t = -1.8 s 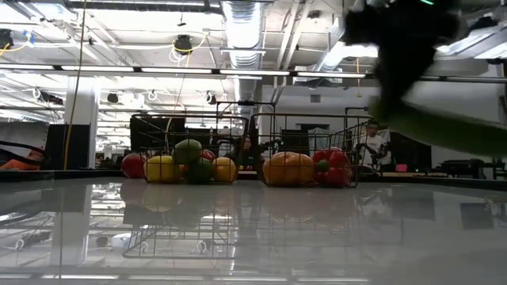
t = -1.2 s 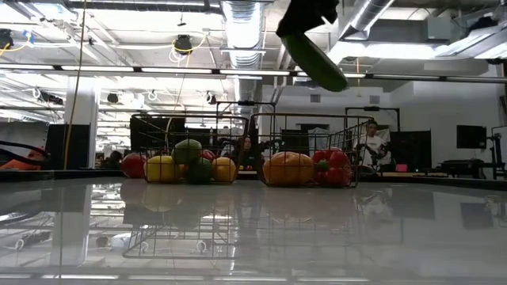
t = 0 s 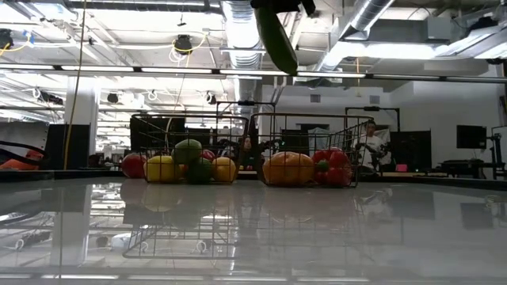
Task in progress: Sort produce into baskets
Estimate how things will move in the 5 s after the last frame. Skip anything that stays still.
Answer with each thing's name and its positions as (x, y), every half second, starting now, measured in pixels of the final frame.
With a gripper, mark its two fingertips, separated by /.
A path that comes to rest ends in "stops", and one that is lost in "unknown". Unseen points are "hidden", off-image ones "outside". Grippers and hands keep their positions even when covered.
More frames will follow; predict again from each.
green cucumber: (276, 40) (276, 40) (277, 41) (285, 71) (275, 146) (279, 161) stops
robot's right gripper: (252, 6)/(260, 14) (253, 7)/(260, 14) (253, 8)/(260, 16) (263, 32)/(267, 32) (315, 78)/(317, 79) (482, 108)/(470, 109) outside outside outside outside outside

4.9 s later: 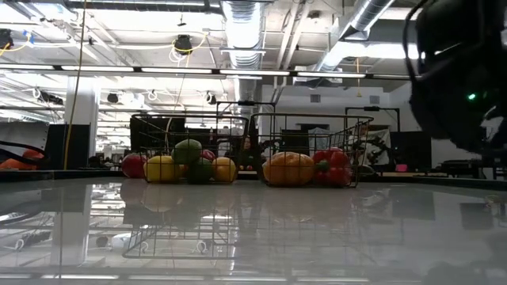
yellow corn cob: hidden (476, 178) (412, 177) (433, 179) (467, 180) (491, 181) (494, 182) (491, 182) (488, 181) (448, 134) (342, 81)
robot's right gripper: outside outside (443, 158)/(430, 145) (406, 144)/(403, 137) (441, 183)/(428, 178) (445, 159)/(443, 154) (502, 162)/outside outside outside (459, 156)/(461, 154) (317, 74)/(325, 75)

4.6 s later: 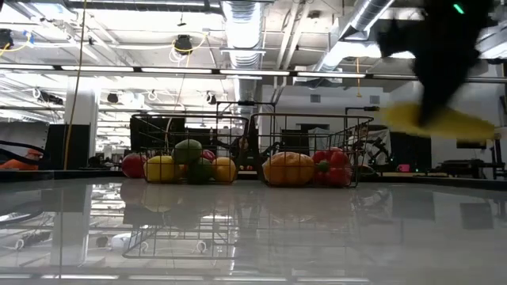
yellow corn cob: (438, 123) (318, 70) (289, 111) (289, 151) (289, 151) (289, 151) (289, 151) (289, 151) (289, 151) (292, 151) (298, 151)
robot's left gripper: outside outside (145, 15)/(154, 6) (139, 64)/(152, 60) (132, 110)/(145, 111) (125, 132)/(140, 134) (132, 142)/(146, 144) (130, 143)/(132, 149) (131, 160)/(131, 167) (132, 151)/(132, 157) (137, 147)/(139, 153)
robot's right gripper: (421, 130)/(424, 130) (306, 73)/(315, 73) (289, 76)/(298, 79) (289, 60)/(297, 62) (297, 60)/(304, 61) (317, 61)/(325, 62) (321, 61)/(328, 61) (322, 68)/(327, 69) (321, 63)/(325, 65) stops

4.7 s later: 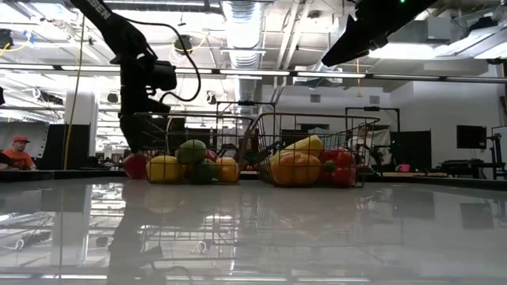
red apple: (137, 165) (137, 165) (138, 165) (134, 165) (129, 165) (128, 165) (134, 165) (135, 165) (134, 149) (134, 119) (148, 95)
wire basket of fruit: (194, 149) (195, 149) (197, 149) (201, 149) (206, 149) stops
wire basket of vegetables: (318, 150) (318, 150) (319, 150) (323, 150) (328, 150) stops
robot's left gripper: (134, 147)/(133, 153) (138, 147)/(139, 153) (146, 144)/(148, 152) (151, 153)/(154, 161) (141, 143)/(145, 152) (127, 152)/(133, 163) (127, 163)/(133, 174) (131, 165)/(135, 173) (119, 157)/(123, 164) (126, 123)/(132, 125) (145, 104)/(144, 105)

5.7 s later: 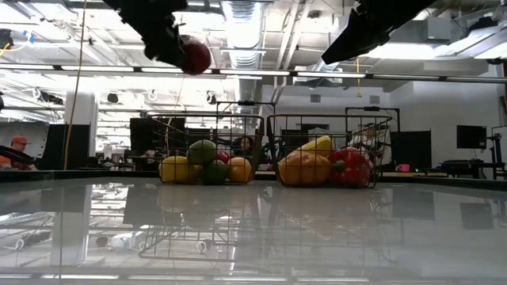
red apple: (193, 58) (190, 143) (192, 149) (194, 155) (195, 159) stops
robot's left gripper: (193, 60)/(193, 69) (202, 85)/(204, 95) (189, 66)/(189, 64) (170, 59)/(168, 50) (154, 85)/(149, 75) (148, 92)/(142, 83) (142, 86)/(138, 78) (142, 89)/(137, 83) stops
robot's right gripper: (322, 59)/(324, 62) (322, 56)/(324, 60) (349, 47)/(351, 54) (363, 30)/(366, 41) (374, 79)/(374, 93) (382, 61)/(378, 73) (401, 46)/(393, 62) (402, 46)/(394, 65) (402, 62)/(394, 78) (403, 78)/(396, 90) (404, 79)/(396, 91)

